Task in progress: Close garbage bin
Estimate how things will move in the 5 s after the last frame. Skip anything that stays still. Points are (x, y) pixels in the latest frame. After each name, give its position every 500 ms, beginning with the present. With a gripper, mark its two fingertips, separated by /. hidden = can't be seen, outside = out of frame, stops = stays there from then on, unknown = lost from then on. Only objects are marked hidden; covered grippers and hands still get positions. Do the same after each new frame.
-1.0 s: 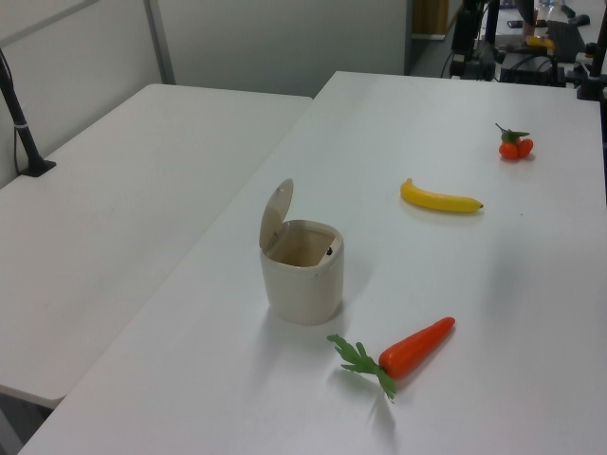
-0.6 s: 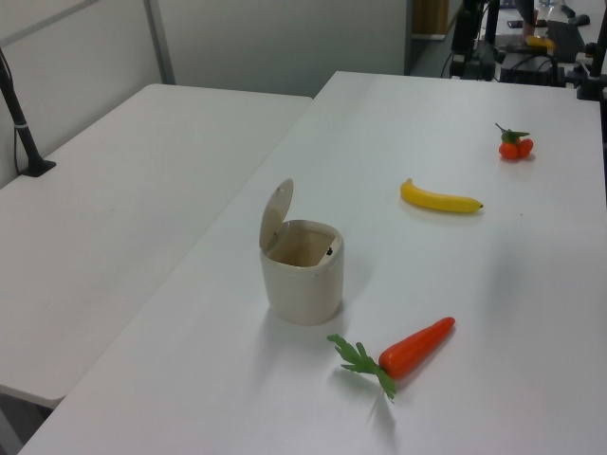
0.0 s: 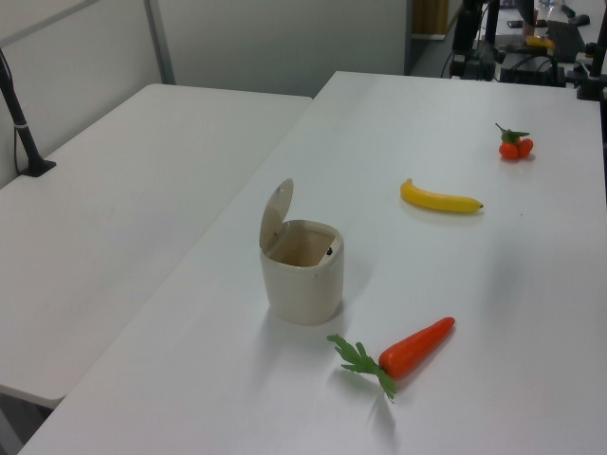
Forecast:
beige garbage bin lid: (276, 214) (276, 214) (276, 214) (276, 214) (276, 214) (276, 214) (276, 214) (276, 214) (276, 214) (279, 216) (289, 225)
gripper: (462, 62)/(455, 76) (447, 73)/(444, 80) (442, 77)/(442, 78) (416, 90)/(416, 90) (375, 89)/(375, 89) (323, 105)/(323, 105) (289, 120)/(289, 120) (275, 147)/(275, 147) (274, 174)/(273, 174) (273, 187)/(273, 187) (290, 215)/(290, 215)

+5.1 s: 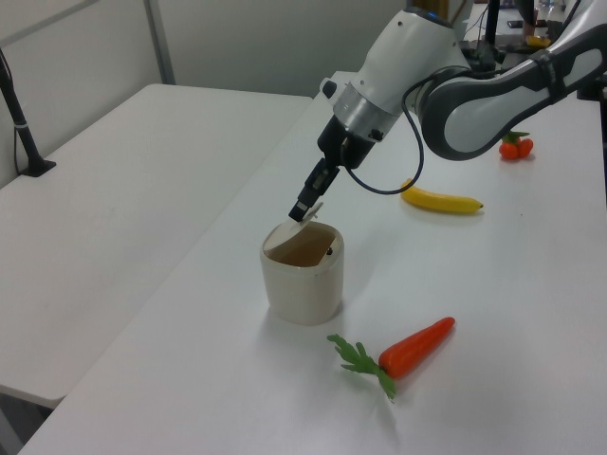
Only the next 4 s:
beige garbage bin lid: (291, 227) (300, 241) stops
gripper: (294, 218)/(294, 218) (309, 237)/(309, 237) (316, 245)/(315, 245) (317, 247)/(317, 247) (316, 223)/(316, 223) (347, 164)/(346, 164) (418, 107)/(404, 116) (458, 73)/(437, 84) (455, 63)/(443, 75)

